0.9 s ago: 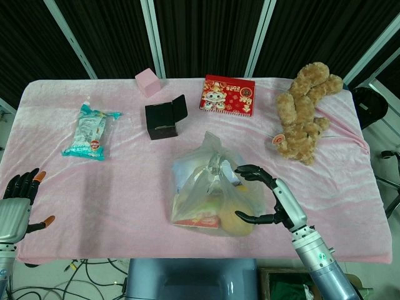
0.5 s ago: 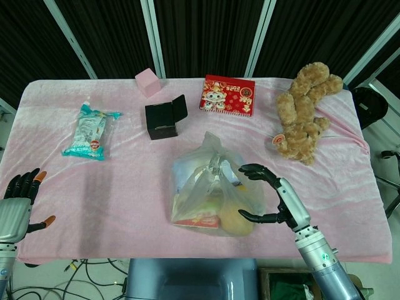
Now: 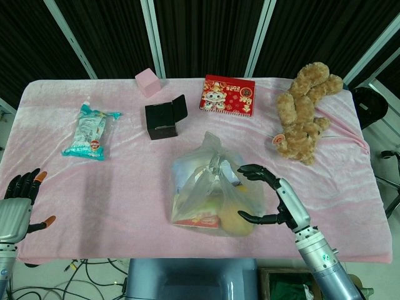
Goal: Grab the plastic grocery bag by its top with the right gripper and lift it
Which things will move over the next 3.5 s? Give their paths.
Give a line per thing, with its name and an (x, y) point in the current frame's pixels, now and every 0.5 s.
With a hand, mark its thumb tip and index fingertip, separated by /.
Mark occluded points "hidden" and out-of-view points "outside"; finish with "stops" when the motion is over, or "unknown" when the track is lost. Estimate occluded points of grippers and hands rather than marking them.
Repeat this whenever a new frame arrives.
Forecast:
right robot hand: (238, 212)/(237, 171) (229, 213)/(226, 174) (214, 212)/(214, 177) (198, 205)/(196, 175) (186, 196)/(186, 183) (204, 170)/(209, 183) (209, 156)/(217, 178) (205, 124)/(214, 151)

